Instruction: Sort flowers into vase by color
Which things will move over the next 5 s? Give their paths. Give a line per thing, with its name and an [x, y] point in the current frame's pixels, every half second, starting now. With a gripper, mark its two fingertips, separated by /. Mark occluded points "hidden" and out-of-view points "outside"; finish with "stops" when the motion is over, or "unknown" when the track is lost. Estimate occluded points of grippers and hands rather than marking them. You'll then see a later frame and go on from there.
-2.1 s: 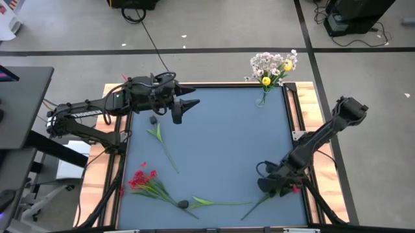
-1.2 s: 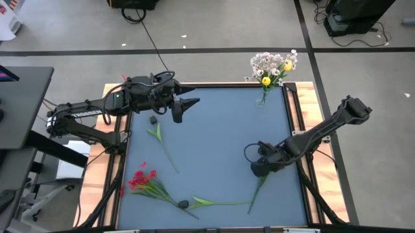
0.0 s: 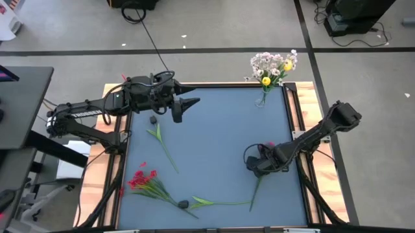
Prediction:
red flower bunch: [263, 169] [249, 143] [235, 117] [226, 101] [226, 101] [223, 94] [202, 76] [192, 79] [180, 79] stops
robot's left gripper: [195, 88]/[199, 99] [195, 91]/[199, 100] [199, 103]/[203, 113] [214, 105]/[217, 116] [223, 109]/[225, 115] [222, 106]/[222, 106] [197, 90]/[197, 90] [190, 95]/[190, 95] [181, 91]/[181, 91] stops
robot's right gripper: [259, 170]/[265, 171] [243, 146]/[243, 146] [226, 119]/[226, 118] [221, 109]/[222, 108] [222, 109]/[222, 108] [229, 106]/[229, 100] [252, 105]/[253, 99] [271, 120]/[270, 118] stops

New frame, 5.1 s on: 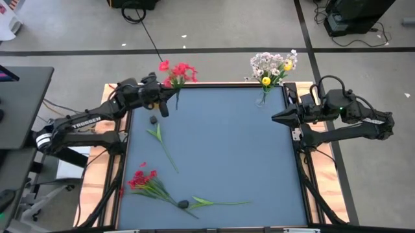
red flower bunch: [179, 78] [157, 67] [144, 64] [141, 69] [145, 72] [149, 74] [153, 75] stops
robot's left gripper: [179, 89]/[180, 89] [161, 75]/[162, 76] [146, 73]/[147, 73] [146, 78]/[146, 78] [145, 80]/[152, 82] [138, 83]/[147, 87] [144, 97]/[150, 98] [144, 112]/[149, 111] [140, 125]/[146, 124] [148, 138]/[155, 138] [159, 137]/[167, 137]

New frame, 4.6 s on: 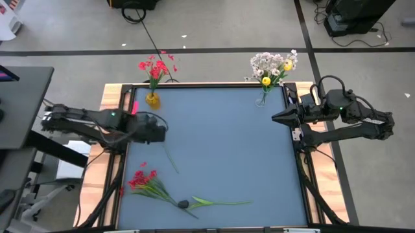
black tulip: [160, 140] [160, 140] [160, 140] [159, 134] [164, 121] [171, 100] [156, 86] [139, 79] [139, 76] [142, 75] [143, 74]
robot's left gripper: [151, 138]/[158, 137] [161, 139]/[168, 138] [158, 142]/[165, 140] [164, 139]/[168, 139] [168, 132]/[168, 132] [168, 111]/[168, 111] [155, 87]/[155, 87] [142, 82]/[143, 82] [141, 76]/[142, 76] [143, 76]/[144, 76] [135, 77]/[144, 78]

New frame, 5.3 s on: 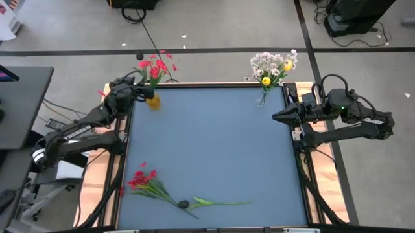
robot's left gripper: [135, 77]/[144, 79] [137, 104]/[144, 104] [152, 127]/[157, 125] [173, 160]/[178, 160] [169, 193]/[175, 191] [192, 166]/[196, 168] [208, 156]/[210, 157] [183, 163]/[185, 167] [170, 166]/[172, 171] [167, 166]/[169, 172] [167, 166]/[168, 171]
robot's right gripper: [273, 119]/[272, 117] [273, 119]/[272, 117] [273, 119]/[273, 117] [273, 119]/[272, 117] [273, 119]/[273, 117] [273, 119]/[273, 117] [273, 109]/[272, 108] [236, 150]/[236, 149] [222, 187]/[222, 186] [216, 206]/[216, 201] [218, 204]/[218, 203]

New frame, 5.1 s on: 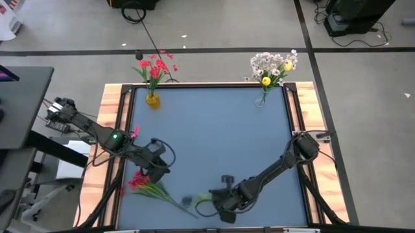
black tulip: [211, 199] [205, 155] [198, 118] [189, 110] [180, 100] [167, 86] [145, 65] [143, 67] [147, 72] [150, 75] [152, 76]
robot's left gripper: [168, 166]/[170, 171] [173, 134]/[175, 141] [187, 120]/[187, 129] [193, 108]/[194, 120] [195, 110]/[195, 111] [168, 88]/[169, 89] [148, 67]/[148, 67] [144, 70]/[144, 70] [143, 76]/[147, 77] [140, 94]/[149, 94] [155, 123]/[161, 124]
robot's right gripper: [218, 200]/[218, 200] [218, 149]/[218, 149] [207, 130]/[207, 130] [200, 122]/[200, 122] [198, 123]/[200, 120] [214, 129]/[219, 122] [219, 132]/[223, 124] [219, 132]/[223, 125] [222, 135]/[226, 127] [232, 143]/[236, 135] [222, 143]/[226, 135]

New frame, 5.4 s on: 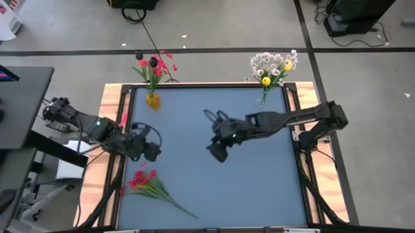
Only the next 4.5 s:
red flower bunch: [154, 190] [154, 190] [153, 193] [153, 192] [163, 179] [177, 164] [181, 152] [185, 131] [179, 132] [173, 133]
robot's left gripper: [156, 149]/[161, 151] [158, 180]/[156, 188] [157, 188]/[154, 195] [158, 188]/[155, 192] [167, 175]/[167, 176] [183, 161]/[183, 162] [187, 158]/[187, 159] [171, 139]/[173, 151] [175, 139]/[178, 152] [190, 134]/[190, 144]
robot's right gripper: [207, 147]/[211, 140] [199, 161]/[204, 155] [202, 172]/[208, 167] [203, 174]/[210, 170] [195, 182]/[199, 175] [189, 180]/[193, 173] [191, 177]/[192, 176] [192, 151]/[192, 150] [184, 149]/[185, 148] [184, 148]/[184, 147]

